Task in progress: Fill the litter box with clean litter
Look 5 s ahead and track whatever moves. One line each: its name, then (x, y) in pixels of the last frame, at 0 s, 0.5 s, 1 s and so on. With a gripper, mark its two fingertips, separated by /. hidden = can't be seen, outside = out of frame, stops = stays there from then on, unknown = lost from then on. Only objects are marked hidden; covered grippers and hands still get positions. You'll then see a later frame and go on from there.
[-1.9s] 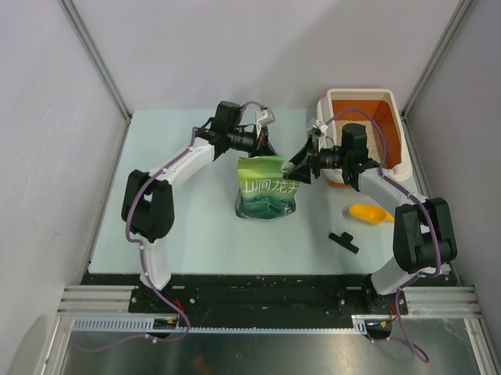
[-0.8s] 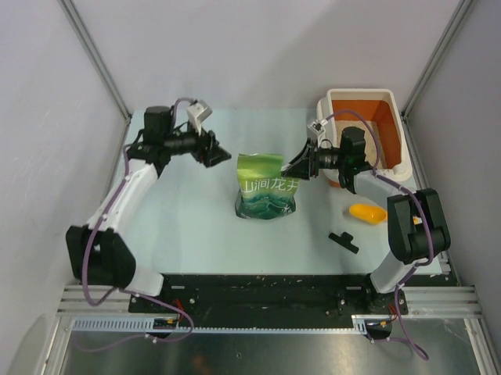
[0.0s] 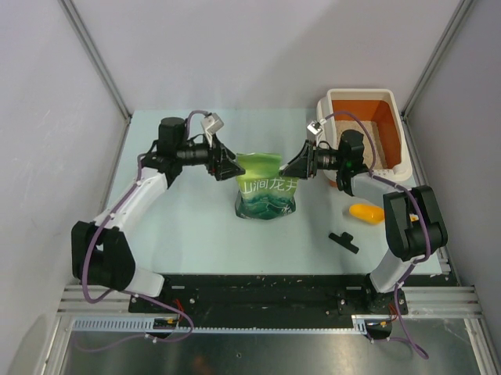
robot's left gripper: (238, 158)/(246, 171) (248, 171)/(249, 172) (245, 170)/(245, 170) (245, 166)/(245, 166) (244, 165)/(244, 165) (238, 156)/(242, 158) (260, 140)/(265, 162) (271, 161)/(271, 176) (271, 172)/(270, 176) (267, 169)/(267, 170) (266, 167)/(266, 168)
robot's right gripper: (279, 173)/(280, 171) (279, 172)/(280, 172) (278, 170)/(278, 170) (281, 164)/(281, 165) (284, 165)/(284, 165) (283, 165)/(283, 165) (284, 165)/(284, 165) (286, 164)/(286, 165) (288, 166)/(288, 166) (328, 134)/(327, 137) (291, 157)/(293, 141)

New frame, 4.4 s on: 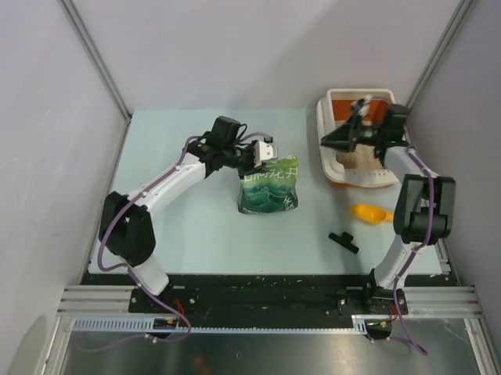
robot's left gripper: (267, 170)/(267, 170) (266, 167)/(266, 168) (266, 167)/(266, 168) (266, 167)/(266, 168) (264, 164)/(264, 167) (257, 166)/(258, 173) (257, 171)/(257, 171) (258, 172)/(258, 172) (257, 171)/(257, 171) (258, 168)/(258, 171) (274, 164)/(275, 172)
robot's right gripper: (320, 140)/(319, 143) (291, 156)/(293, 140) (286, 169)/(284, 151) (285, 173)/(282, 157) (287, 168)/(286, 159) (287, 164)/(287, 162) (293, 166)/(294, 153) (281, 171)/(280, 156) (282, 166)/(282, 162) (282, 163)/(282, 163) (286, 166)/(286, 166)

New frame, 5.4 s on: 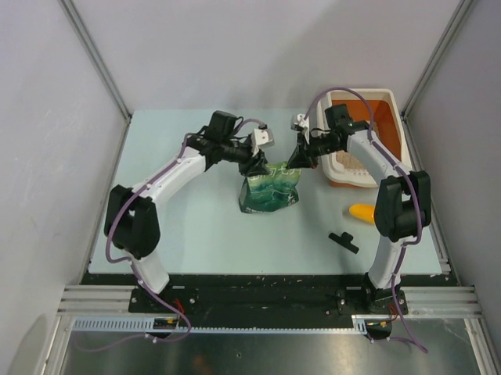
black bag clip: (344, 241) (344, 241) (344, 241) (344, 241) (344, 241) (344, 241) (344, 241) (344, 242) (342, 241) (324, 210) (304, 180)
robot's left gripper: (267, 163)/(269, 172) (254, 166)/(256, 173) (277, 156)/(278, 169) (279, 164)/(279, 164) (278, 164)/(278, 164) (278, 164)/(278, 164) (279, 165)/(279, 165) stops
robot's right gripper: (286, 167)/(286, 167) (284, 165)/(284, 165) (282, 164)/(282, 164) (284, 164)/(284, 164) (324, 166)/(326, 159) (351, 230)/(353, 223) (350, 237)/(353, 233) (348, 238)/(351, 235) (347, 240)/(347, 240) (329, 215)/(329, 215) (306, 173)/(306, 173)

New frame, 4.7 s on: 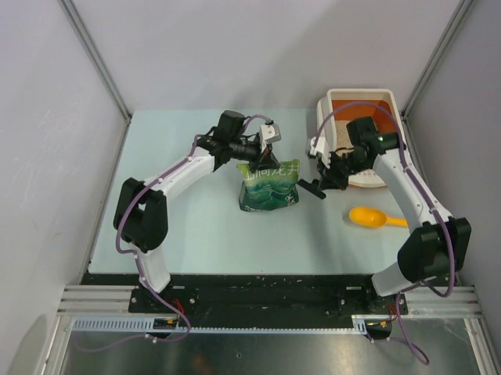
black bag clip: (312, 188) (296, 173) (293, 172) (293, 175) (294, 177) (294, 177) (294, 177) (294, 176) (295, 175) (296, 175) (302, 171)
robot's left gripper: (280, 167)/(280, 167) (281, 166)/(282, 171) (282, 169)/(282, 170) (284, 173)/(284, 173) (284, 174)/(284, 174) (284, 174)/(284, 174) (284, 174)/(284, 174) (284, 174)/(284, 174) (284, 172)/(284, 172) (284, 173)/(284, 173) (284, 169)/(285, 176)
robot's right gripper: (318, 188)/(318, 188) (302, 172)/(302, 172) (297, 173)/(297, 173) (316, 177)/(319, 166) (308, 185)/(308, 173) (302, 186)/(302, 174) (301, 185)/(301, 176) (295, 182)/(295, 177) (292, 179)/(293, 173) (293, 179)/(294, 172) (297, 176)/(297, 176)

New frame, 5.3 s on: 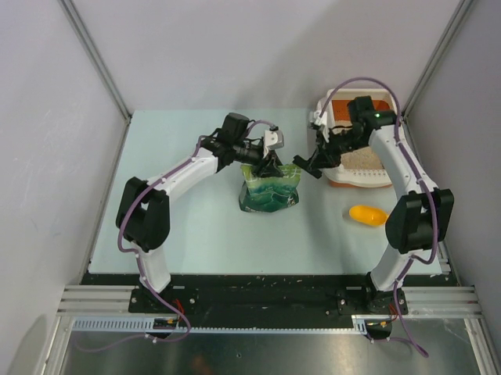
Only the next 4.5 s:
black bag clip: (308, 166) (315, 164) (314, 165) (312, 163) (309, 165) (305, 168) (295, 171) (288, 174) stops
robot's left gripper: (284, 169)/(284, 176) (285, 172)/(285, 172) (285, 172)/(285, 172) (285, 172)/(285, 172) (283, 168)/(284, 176) (262, 166)/(263, 175) (259, 175)/(259, 175) (259, 177)/(259, 177) (255, 168)/(258, 180) (230, 139)/(245, 161)
robot's right gripper: (308, 167)/(308, 166) (316, 169)/(315, 167) (316, 165)/(315, 162) (313, 164)/(312, 162) (310, 167)/(310, 165) (306, 170)/(305, 168) (296, 172)/(295, 170) (287, 176)/(287, 174) (281, 182)/(280, 173) (292, 141)/(308, 122)

